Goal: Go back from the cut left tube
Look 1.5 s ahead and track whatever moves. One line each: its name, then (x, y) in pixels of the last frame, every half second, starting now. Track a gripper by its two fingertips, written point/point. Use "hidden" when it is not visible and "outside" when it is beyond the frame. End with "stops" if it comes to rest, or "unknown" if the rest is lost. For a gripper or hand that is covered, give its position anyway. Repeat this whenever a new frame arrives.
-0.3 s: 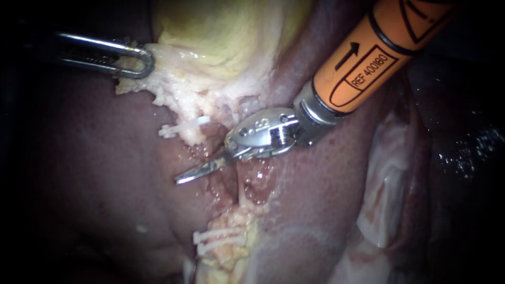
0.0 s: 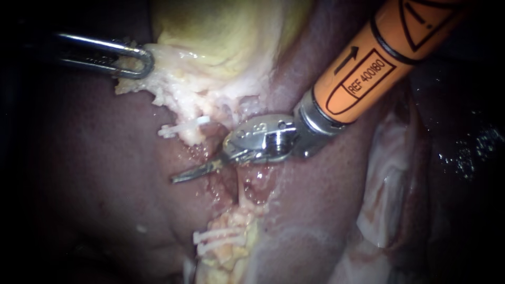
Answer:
right gripper: (170, 177)/(171, 181) (183, 171)/(194, 198) (243, 156)/(250, 198) (300, 139)/(301, 183)

